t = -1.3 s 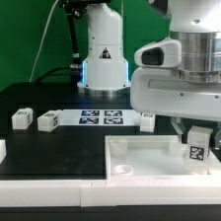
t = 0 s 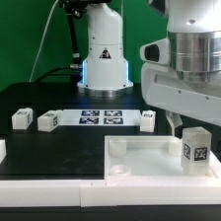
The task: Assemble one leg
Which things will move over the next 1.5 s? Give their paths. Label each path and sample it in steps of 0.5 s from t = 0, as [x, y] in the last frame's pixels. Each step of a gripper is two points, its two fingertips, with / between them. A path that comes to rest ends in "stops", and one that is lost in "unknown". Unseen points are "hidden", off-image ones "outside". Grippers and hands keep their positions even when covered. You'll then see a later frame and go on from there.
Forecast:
gripper: [182, 138]/outside [179, 143]/outside [181, 145]/[217, 142] [189, 144]/[209, 144]

